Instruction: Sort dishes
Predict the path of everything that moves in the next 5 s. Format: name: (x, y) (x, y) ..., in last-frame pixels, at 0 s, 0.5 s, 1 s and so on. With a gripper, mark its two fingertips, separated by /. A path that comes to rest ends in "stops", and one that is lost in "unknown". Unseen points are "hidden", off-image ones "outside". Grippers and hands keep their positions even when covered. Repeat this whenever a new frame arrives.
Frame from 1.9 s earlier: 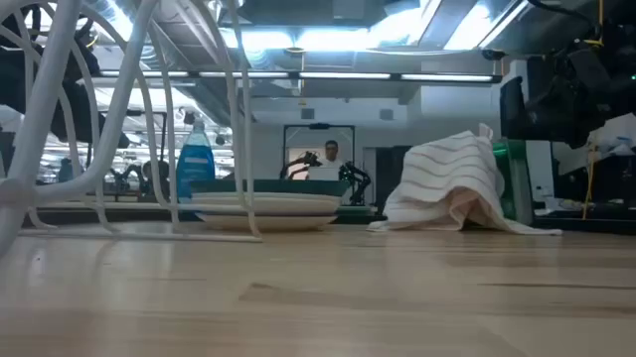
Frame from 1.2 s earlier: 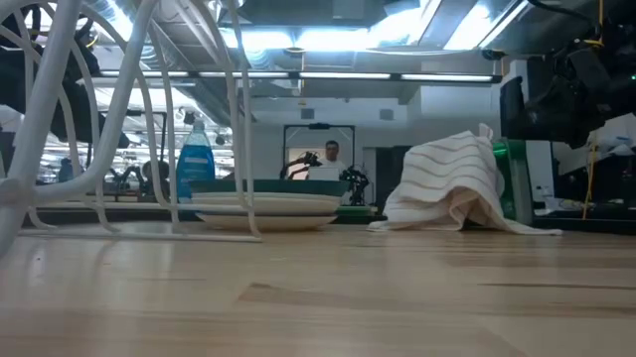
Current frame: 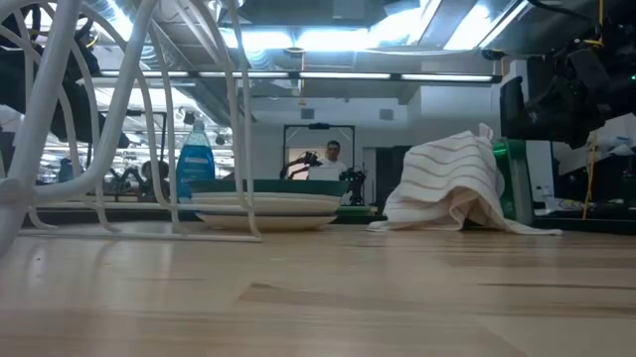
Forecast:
dark green plate: (269, 188) (269, 188) (269, 188) (269, 188) (269, 188) (269, 188) (269, 188) (269, 188) (269, 188) (264, 182) (255, 170)
robot's left gripper: (131, 149)/(130, 146) (131, 149)/(130, 146) (132, 149)/(130, 146) (139, 136)/(142, 125) stops
robot's right gripper: (506, 131)/(507, 138) (494, 82)/(496, 99) (491, 56)/(492, 75) (454, 68)/(457, 86) (376, 67)/(384, 82) (330, 93)/(344, 98) (330, 135)/(344, 143) (337, 157)/(351, 164) (332, 188)/(348, 194) (334, 191)/(341, 194) (327, 180)/(327, 180)

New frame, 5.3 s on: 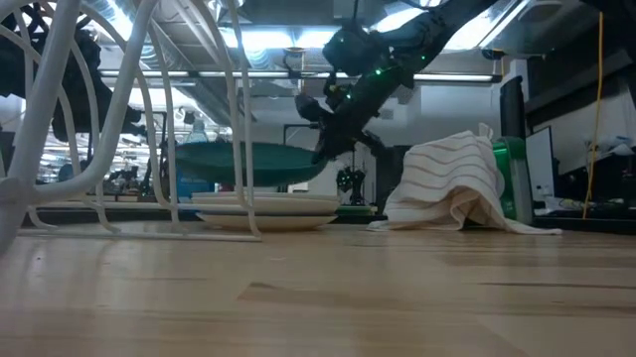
dark green plate: (249, 164) (233, 121) (232, 94) (227, 79) (227, 48) (231, 5) (223, 11) (220, 23) (220, 31) (221, 41) (224, 60)
robot's left gripper: (140, 135)/(142, 125) (156, 77)/(150, 64) (155, 15)/(145, 7) outside outside outside outside outside outside (149, 22)/(153, 11) (152, 27)/(156, 16)
robot's right gripper: (314, 160)/(315, 160) (298, 126)/(298, 127) (296, 122)/(296, 122) (286, 113)/(287, 114) (270, 78)/(270, 78) (263, 30)/(264, 31) (277, 41)/(277, 42) (280, 49)/(280, 49) (278, 48)/(279, 48) (280, 56)/(281, 56) (289, 87)/(289, 87)

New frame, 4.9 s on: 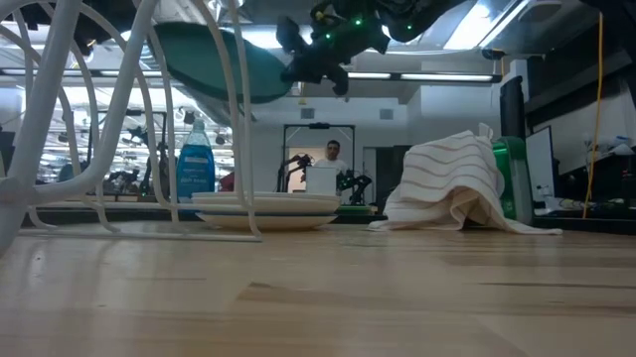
dark green plate: (221, 62) (238, 49) (256, 35) (249, 27) (251, 19) (251, 16) (250, 16) (247, 16) (238, 13) (228, 11) (214, 5)
robot's left gripper: (151, 26)/(155, 15) (153, 21)/(155, 9) outside outside outside outside outside outside outside outside outside
robot's right gripper: (286, 81)/(287, 81) (290, 97)/(290, 98) (300, 107)/(301, 108) (303, 101)/(304, 102) (301, 95)/(301, 96) (301, 96)/(301, 96) (301, 96)/(301, 97) (301, 95)/(301, 96) (301, 95)/(301, 96) (296, 91)/(298, 95) (293, 98)/(295, 102)

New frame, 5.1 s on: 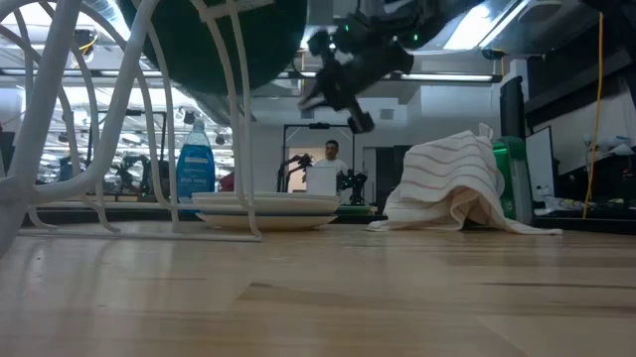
dark green plate: (212, 4) (189, 9) (165, 25) (128, 28) (104, 33) (62, 47) (24, 53) (6, 46) stops
white wire dish rack: (104, 119) (104, 119) (104, 119) (104, 119) (104, 119) (84, 119) (64, 119) (50, 119) (53, 120) (60, 121) (60, 121)
robot's right gripper: (299, 107)/(301, 111) (314, 127)/(316, 130) (306, 122)/(308, 125) (299, 116)/(301, 119) (299, 117)/(301, 120) (299, 117)/(301, 120) (298, 116)/(299, 118) (283, 107)/(284, 109) (274, 96)/(274, 99) (276, 89)/(275, 91) (248, 51)/(246, 54)

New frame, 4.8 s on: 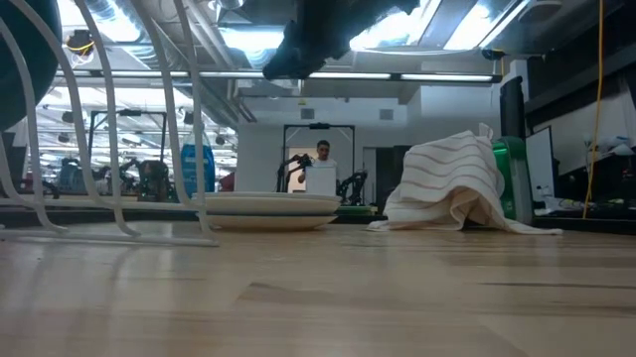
dark green plate: (3, 48) (3, 48) (3, 48) (3, 48) (0, 25) hidden hidden hidden hidden hidden hidden
white wire dish rack: (60, 121) (60, 121) (60, 121) (60, 121) (60, 119) (62, 119) (65, 119) (68, 119) (73, 119) (80, 118) (81, 115)
robot's right gripper: (265, 69)/(263, 72) (237, 59)/(234, 64) (186, 22)/(178, 42) (172, 73)/(172, 78) (178, 85)/(178, 86) (179, 86)/(179, 87) (180, 88)/(181, 89) (183, 90)/(184, 91) (186, 93)/(186, 94) (195, 103)/(196, 103) (196, 104)/(197, 104)

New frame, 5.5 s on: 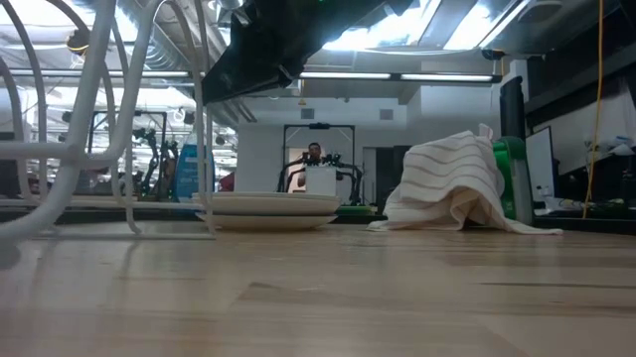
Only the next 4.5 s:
white wire dish rack: (81, 111) (84, 117) (86, 124) (87, 125) (88, 126) (90, 125) (98, 131) (109, 135) stops
robot's right gripper: (198, 106)/(199, 106) (199, 107)/(200, 107) (199, 107)/(200, 108) (200, 109)/(201, 109) (200, 108)/(200, 109) (203, 109)/(204, 110) (215, 114)/(216, 114) (224, 119)/(225, 119) (217, 121)/(224, 118) (242, 116)/(248, 115)

